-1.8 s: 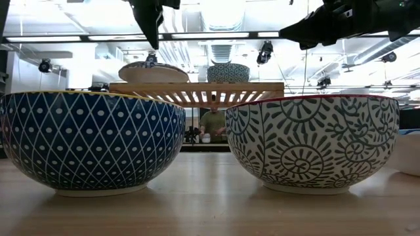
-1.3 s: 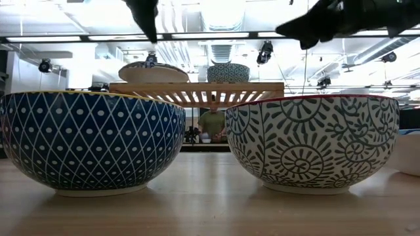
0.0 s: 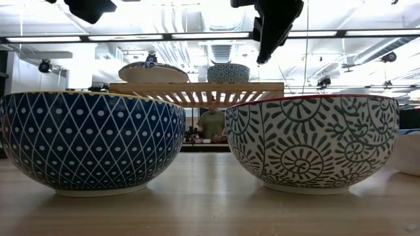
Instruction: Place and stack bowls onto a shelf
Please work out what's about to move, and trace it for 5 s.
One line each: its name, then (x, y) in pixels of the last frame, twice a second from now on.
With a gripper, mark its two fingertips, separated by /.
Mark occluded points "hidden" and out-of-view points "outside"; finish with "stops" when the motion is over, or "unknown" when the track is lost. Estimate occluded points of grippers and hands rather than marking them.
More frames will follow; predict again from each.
white bowl with gray swirls: (312, 143) (312, 143) (312, 143) (308, 144) (288, 144) (249, 30) (223, 5) (219, 29) (227, 47) (229, 54) (230, 59)
robot's left gripper: (114, 9)/outside (107, 23)/(92, 13) (102, 34)/(88, 26) (101, 32)/(87, 24) (101, 32)/(87, 24) (102, 33)/(87, 25) (105, 33)/(92, 26) stops
robot's right gripper: (262, 58)/(262, 59) (277, 59)/(272, 74) (286, 103)/(283, 110) (277, 130)/(275, 134) (271, 130)/(271, 130) (251, 49)/(251, 49) (228, 13)/(228, 13) (231, 32)/(231, 32) (243, 57)/(243, 57) (245, 60)/(245, 60) (247, 66)/(247, 66)

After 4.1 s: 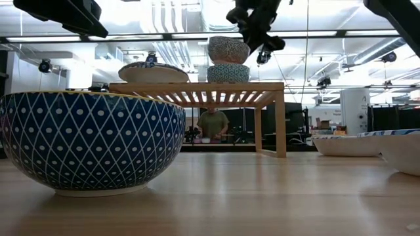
white bowl with gray swirls: (228, 50) (229, 55) (230, 60) (229, 66) stops
robot's right gripper: (243, 57)/(243, 57) (245, 61)/(246, 61) (247, 66)/(247, 66) (243, 65)/(246, 67) (240, 57)/(245, 60) (242, 34)/(246, 37) outside/(243, 0) outside outside (240, 1)/(242, 5) (266, 37)/(269, 40)

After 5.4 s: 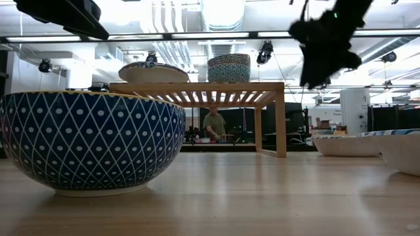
white paper bowl with blue rim: (348, 146) (348, 146) (348, 146) (350, 145) (344, 128) (322, 87) (289, 39) (236, 13) (192, 22) (159, 41) (151, 55)
robot's left gripper: (107, 36)/(94, 30) (111, 31)/(100, 25) (113, 32)/(103, 26) (112, 34)/(103, 29) (112, 34)/(103, 29) (112, 34)/(103, 29) (113, 33)/(103, 28) (111, 25)/(102, 17) (84, 0)/outside outside outside
robot's right gripper: (300, 86)/(306, 89) (336, 128)/(345, 126) (340, 133)/(344, 130) (350, 144)/(352, 141) (348, 140)/(348, 140) (324, 85)/(324, 85) (294, 22)/(294, 22) (239, 6)/(239, 6) outside (153, 28)/(153, 28) (160, 46)/(160, 46)

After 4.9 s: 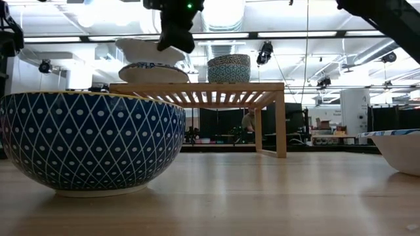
white paper bowl with blue rim: (150, 54) (152, 60) (152, 60) (153, 65) (153, 70) stops
robot's right gripper: (160, 48)/(160, 48) (160, 48)/(161, 45) (159, 47)/(161, 42) (147, 34)/(150, 33) (142, 45)/(142, 45) (144, 28)/(144, 28) (180, 23)/(180, 23) (217, 14)/(217, 14) (248, 6)/(248, 6) (251, 10)/(251, 10) (247, 12)/(247, 12)

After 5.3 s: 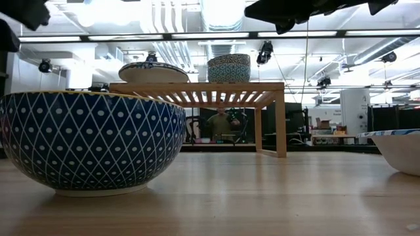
red patterned bowl: hidden hidden hidden hidden hidden (91, 26) (115, 40) (131, 47) (148, 48) (149, 48) (139, 62)
robot's left gripper: outside outside outside outside (53, 44)/(53, 43) (103, 55)/(103, 55) (117, 75)/(117, 75) (130, 77)/(130, 76) (149, 70)/(149, 70) (151, 70)/(151, 70) (146, 66)/(146, 66)
robot's right gripper: (245, 11)/(245, 11) (244, 10)/(244, 10) (244, 10)/(244, 10) (244, 11)/(244, 11) (244, 7)/(244, 7) outside outside outside outside (180, 0)/(168, 5) outside/(169, 2)

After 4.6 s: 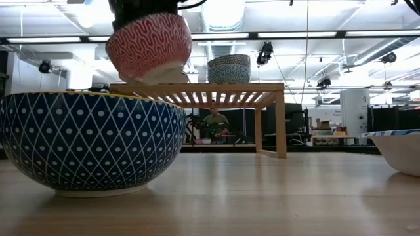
red patterned bowl: (149, 49) (137, 65) (134, 76) (168, 66) (202, 56) (220, 58) (216, 52) (219, 37) (222, 29) (223, 29) (217, 46)
robot's left gripper: (150, 70)/(150, 70) (144, 65)/(144, 64) (135, 95)/(135, 94) (157, 73)/(157, 73) (183, 64)/(183, 63) (199, 59)/(200, 58) (198, 53)/(204, 50) (190, 29)/(199, 21) (163, 8)/outside (139, 20)/(139, 8) (127, 20)/(124, 5)
robot's right gripper: (180, 1)/(168, 5) outside/(168, 1) outside/(205, 8) (194, 7)/(201, 13) (207, 35)/(218, 36) (222, 43)/(227, 43) (224, 42)/(225, 42) (227, 28)/(227, 28) (232, 10)/(232, 10) (231, 31)/(231, 31) (226, 44)/(226, 44)

